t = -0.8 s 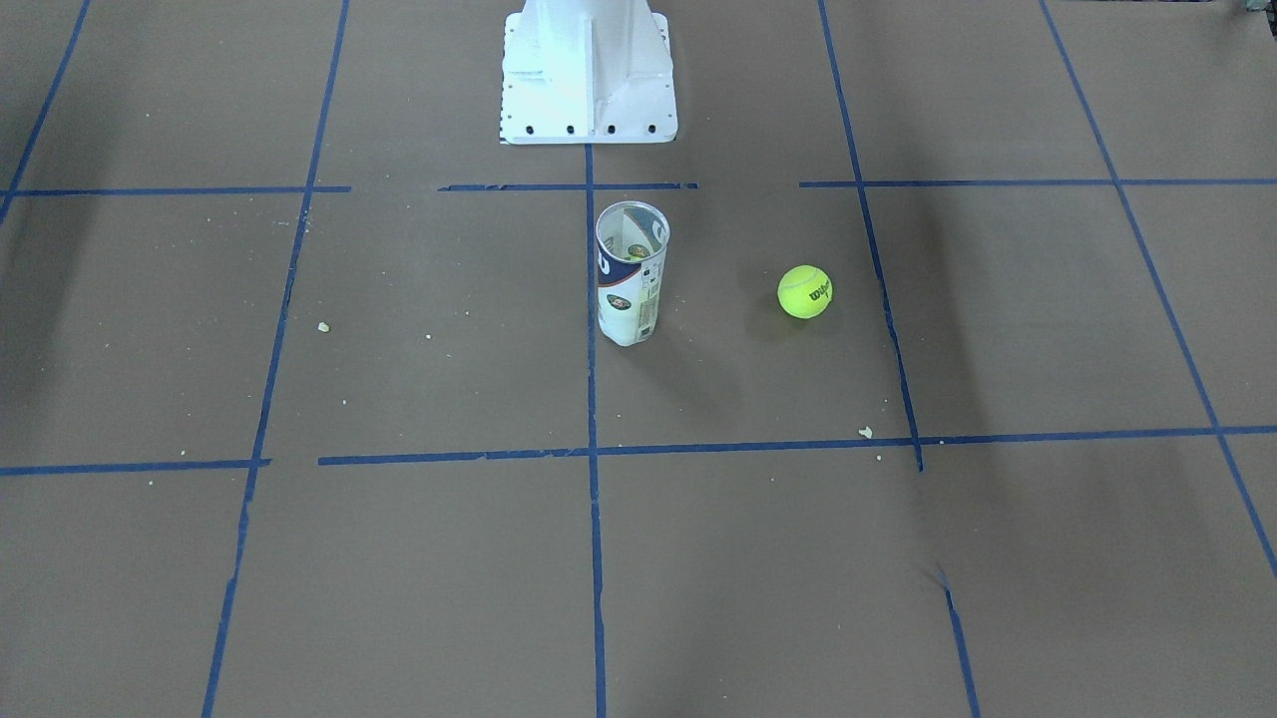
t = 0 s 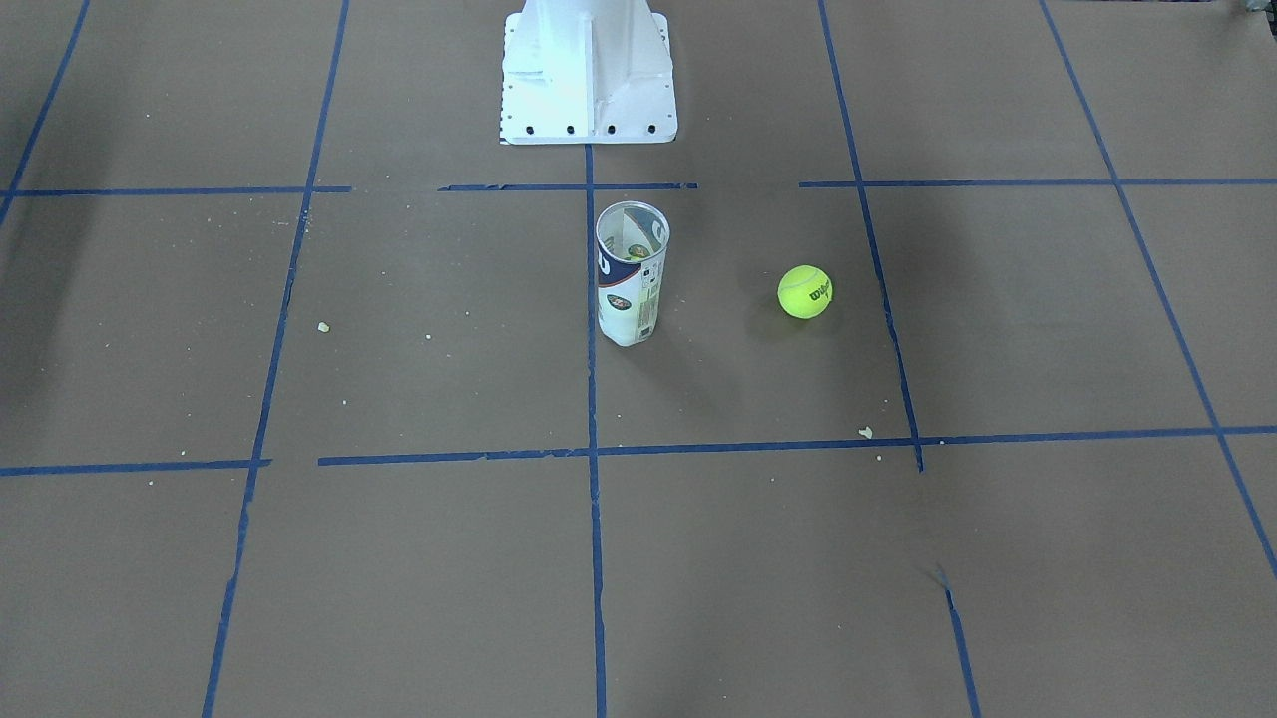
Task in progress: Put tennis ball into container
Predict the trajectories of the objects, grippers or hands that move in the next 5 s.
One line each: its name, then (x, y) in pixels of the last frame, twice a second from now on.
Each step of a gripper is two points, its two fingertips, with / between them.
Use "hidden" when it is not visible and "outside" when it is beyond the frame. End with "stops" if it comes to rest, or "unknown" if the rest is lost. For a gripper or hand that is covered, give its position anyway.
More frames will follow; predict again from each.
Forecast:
yellow tennis ball: (804, 291) (804, 291) (804, 291) (804, 291) (804, 291) (804, 291) (805, 287) (806, 274) (808, 261) (758, 239) (699, 215)
robot's left gripper: outside (1251, 294)/(1161, 287) (1060, 284)/(972, 280) (900, 271)/(826, 278) (857, 284)/(790, 293) (850, 286)/(786, 295) (839, 291)/(777, 298) (830, 292)/(775, 298) (825, 269)/(779, 273) (829, 207)/(773, 213) (736, 185)/(676, 193)

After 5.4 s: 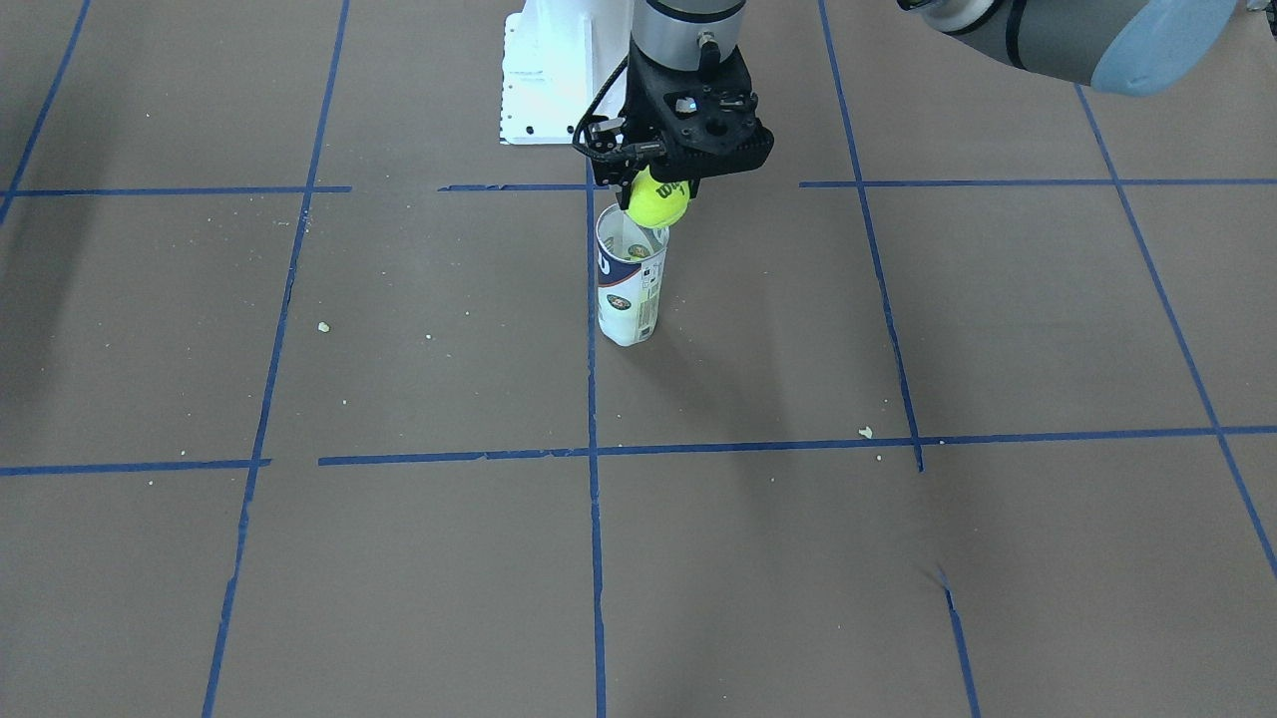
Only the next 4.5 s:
yellow tennis ball: (657, 197) (648, 213) (640, 228) (631, 244) stops
robot's left gripper: (686, 197)/(626, 207) (668, 203)/(609, 213) (673, 201)/(600, 212) (683, 192)/(598, 202) (809, 247)/(722, 237) (1122, 307)/(1031, 287) outside outside outside outside

